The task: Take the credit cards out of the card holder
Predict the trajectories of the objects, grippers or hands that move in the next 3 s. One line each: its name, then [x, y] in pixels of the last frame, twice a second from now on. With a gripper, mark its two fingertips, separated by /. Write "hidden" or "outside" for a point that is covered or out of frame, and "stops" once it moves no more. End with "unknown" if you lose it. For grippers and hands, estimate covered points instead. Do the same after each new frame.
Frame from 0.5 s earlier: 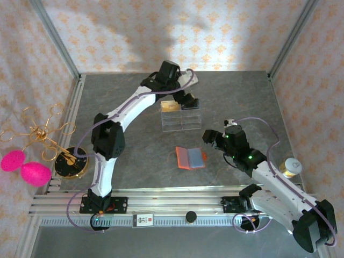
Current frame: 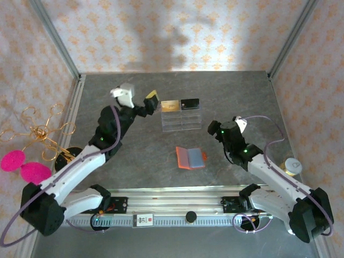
robot's left gripper: [134, 86]/[154, 91] [88, 117]/[107, 108] [91, 124]/[110, 118] stops
robot's right gripper: [215, 124]/[231, 134] [217, 122]/[233, 133] [224, 117]/[240, 129] [230, 110]/[248, 120] [240, 119]/[258, 127] [240, 117]/[258, 125] [240, 116]/[258, 124]

